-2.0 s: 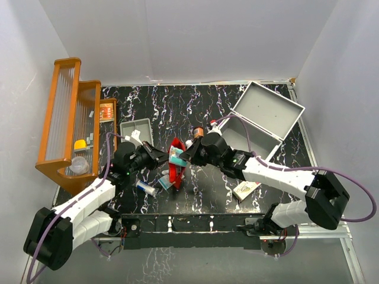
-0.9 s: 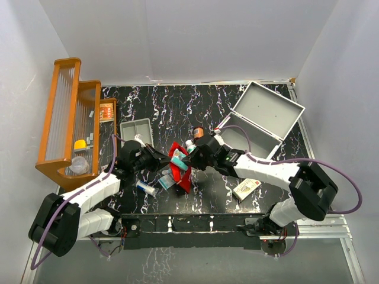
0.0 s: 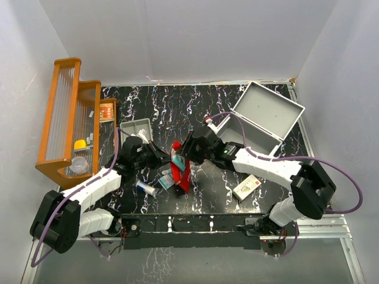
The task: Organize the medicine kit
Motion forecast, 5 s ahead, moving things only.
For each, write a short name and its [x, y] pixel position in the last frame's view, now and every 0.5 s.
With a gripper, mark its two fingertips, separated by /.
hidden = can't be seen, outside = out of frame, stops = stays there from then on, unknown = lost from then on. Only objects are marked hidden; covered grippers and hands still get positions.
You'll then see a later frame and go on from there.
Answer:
red first aid pouch: [181, 167] [181, 168] [182, 168] [182, 167] [182, 166] [183, 167] [182, 166] [184, 167] [185, 166] [185, 161] [179, 144]
teal gauze packet: [178, 162] [180, 162] [182, 163] [184, 161] [185, 160] [186, 161] [184, 160] [185, 161] [185, 161] [187, 157] [180, 141]
robot's left gripper: [174, 159]/[174, 158] [175, 158]/[175, 158] [176, 158]/[177, 158] [176, 157]/[177, 157] [177, 158]/[177, 157] [177, 157]/[177, 157] [177, 157]/[177, 157] [177, 157]/[178, 157] [178, 157]/[178, 157] [179, 154]/[180, 154] [176, 138]/[176, 138]
robot's right gripper: [177, 152]/[186, 156] [172, 154]/[183, 155] [179, 157]/[182, 157] [183, 150]/[185, 150] [185, 149]/[187, 150] [188, 152]/[189, 152] [184, 156]/[186, 157] [185, 153]/[186, 153] [185, 156]/[189, 156] [188, 145]/[196, 146] [195, 143]/[204, 145]

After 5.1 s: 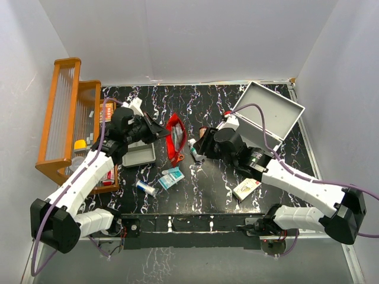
red first aid pouch: [176, 138] [155, 120] [146, 113] [144, 111] [147, 115] [152, 120] [153, 122] [153, 123] [164, 137] [179, 153] [186, 163]
teal gauze packet: [176, 135] [155, 116] [145, 108] [143, 107] [147, 111] [151, 116] [153, 118] [153, 120] [165, 133] hidden hidden
teal and white flat sachet: [171, 179] [171, 179] [171, 180] [174, 182] [188, 183] [188, 183] [188, 183] [193, 180] [202, 168] [201, 154] [191, 149]
robot's left gripper: [169, 132]/[169, 132] [147, 115]/[147, 115] [135, 105]/[135, 105] [135, 106]/[136, 105] [139, 110]/[140, 110] [144, 115]/[145, 115] [145, 116]/[146, 116] [145, 116]/[146, 116] [157, 132]/[157, 132] [174, 146]/[175, 145] [180, 154]/[180, 153]
robot's right gripper: [194, 145]/[204, 147] [184, 168]/[194, 168] [163, 178]/[172, 177] [169, 180]/[179, 179] [184, 177]/[195, 175] [188, 181]/[196, 180] [192, 182]/[196, 182] [198, 180]/[199, 180] [210, 172]/[211, 172] [209, 157]/[210, 157] [193, 153]/[195, 153]

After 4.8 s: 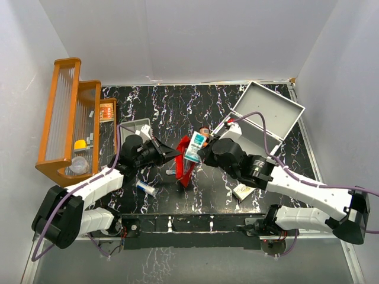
teal and white flat sachet: [195, 147] [182, 153] [182, 160] [187, 163] [189, 162] [188, 165] [188, 166] [188, 166] hidden hidden hidden
robot's right gripper: [198, 151]/[200, 152] [185, 157]/[187, 158] [185, 164]/[187, 164] [189, 168]/[191, 169] [190, 166]/[196, 167] [181, 159]/[189, 159] [189, 158]/[192, 158] [191, 160]/[193, 161] [191, 167]/[193, 167] [187, 167]/[189, 167] [185, 168]/[186, 168]

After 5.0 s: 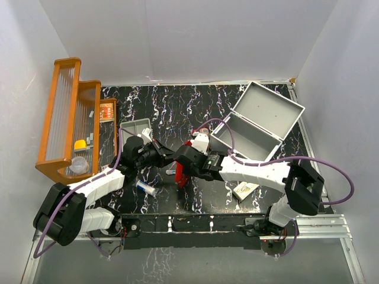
red first aid pouch: [185, 164] [185, 163] [186, 163] [185, 163] [184, 161] [184, 161] [174, 146] [155, 134] [136, 135] [131, 138] [138, 141]
teal gauze packet: hidden hidden hidden hidden hidden hidden [175, 146] [154, 131] [134, 130] [129, 132] [136, 136]
teal and white flat sachet: hidden hidden [187, 162] hidden hidden hidden [178, 144] [157, 129] [136, 128] [131, 130] [138, 134]
small narrow teal packet: [175, 172] [175, 172] [175, 172] [175, 172] [175, 172] [175, 172] [175, 172] [175, 172] hidden [176, 173] [182, 174]
robot's left gripper: [181, 155]/[181, 155] [181, 155]/[181, 155] [182, 153]/[182, 153] [184, 156]/[184, 156] [185, 155]/[185, 155] [184, 152]/[184, 152] [169, 136]/[169, 135] [146, 124]/[146, 123] [125, 132]/[126, 131] [122, 133]/[123, 132] [128, 135]/[128, 135]
robot's right gripper: [185, 168]/[186, 168] [184, 168]/[190, 169] [190, 155]/[199, 157] [181, 170]/[183, 170] [180, 173]/[182, 173] [181, 164]/[185, 164] [193, 146]/[204, 148] [182, 163]/[196, 162] [174, 175]/[185, 167] [172, 173]/[175, 169] [179, 174]/[181, 173]

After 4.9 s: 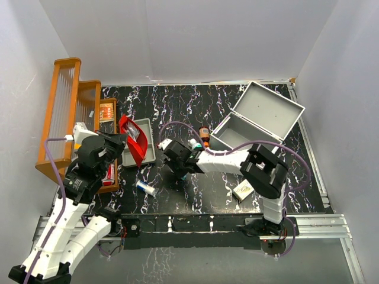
red first aid pouch: [133, 140] [164, 151] [169, 165] [169, 170] [172, 174] [171, 173] [171, 171] [162, 156] [154, 143] [154, 144] [151, 145]
teal gauze packet: [131, 134] [164, 150] [169, 164] [169, 168] hidden hidden hidden hidden hidden hidden hidden
teal and white flat sachet: [133, 132] [167, 148] [172, 163] [171, 167] [171, 170] [170, 170] [169, 169] [162, 153] [155, 138] [155, 140] [152, 140]
small narrow teal packet: [181, 174] [192, 177] [191, 175] [184, 168] [172, 168] [171, 170] [170, 172] [162, 156] [155, 142] [155, 144] [152, 144]
robot's left gripper: [125, 134]/[126, 133] [157, 144]/[157, 144] [162, 157]/[163, 156] [162, 161]/[163, 160] [161, 167]/[161, 167] [161, 164]/[161, 164] [161, 164]/[161, 164] [159, 151]/[159, 151] [146, 136]/[146, 136] [147, 138]/[147, 138] [143, 138]/[143, 138]
robot's right gripper: [176, 174]/[179, 172] [188, 174]/[191, 173] [187, 170]/[190, 170] [181, 163]/[185, 163] [169, 158]/[173, 158] [168, 166]/[171, 166] [167, 167]/[172, 167] [178, 146]/[187, 147] [184, 157]/[192, 158] [185, 155]/[190, 155] [187, 151]/[191, 151]

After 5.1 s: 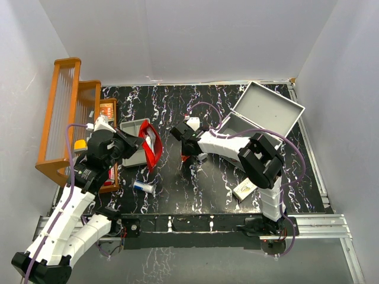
red first aid pouch: [150, 145] [150, 146] [151, 147] [159, 150] [165, 155] [164, 160] [164, 161] [162, 160] [163, 161] [164, 161] [168, 159]
teal and white flat sachet: [150, 140] [150, 141] [151, 142] [160, 146] [166, 151] [165, 155] [165, 157] [164, 156] [163, 156] [165, 156] [169, 155]
small narrow teal packet: [150, 144] [150, 145] [151, 145] [160, 151] [167, 157] [166, 161] [166, 162] [164, 161] [165, 161] [165, 162] [170, 160]
small orange-handled scissors: [184, 160] [184, 159] [187, 163] [191, 168] [192, 170] [193, 172] [192, 171] [193, 172] [193, 172] [195, 173] [197, 170]
robot's left gripper: [143, 138]/[143, 138] [143, 140]/[143, 139] [143, 140]/[143, 140] [149, 143]/[149, 142] [158, 148]/[159, 148] [157, 152]/[158, 152] [157, 153]/[157, 153] [155, 152]/[156, 152] [156, 153]/[156, 153] [156, 154]/[156, 153] [163, 152]/[163, 151]
robot's right gripper: [188, 152]/[192, 152] [189, 155]/[193, 155] [190, 157]/[191, 157] [196, 168]/[198, 168] [195, 169]/[198, 168] [192, 170]/[196, 170] [192, 169]/[195, 168] [192, 169]/[196, 169] [190, 168]/[194, 167] [191, 167]/[193, 167] [195, 159]/[197, 159]

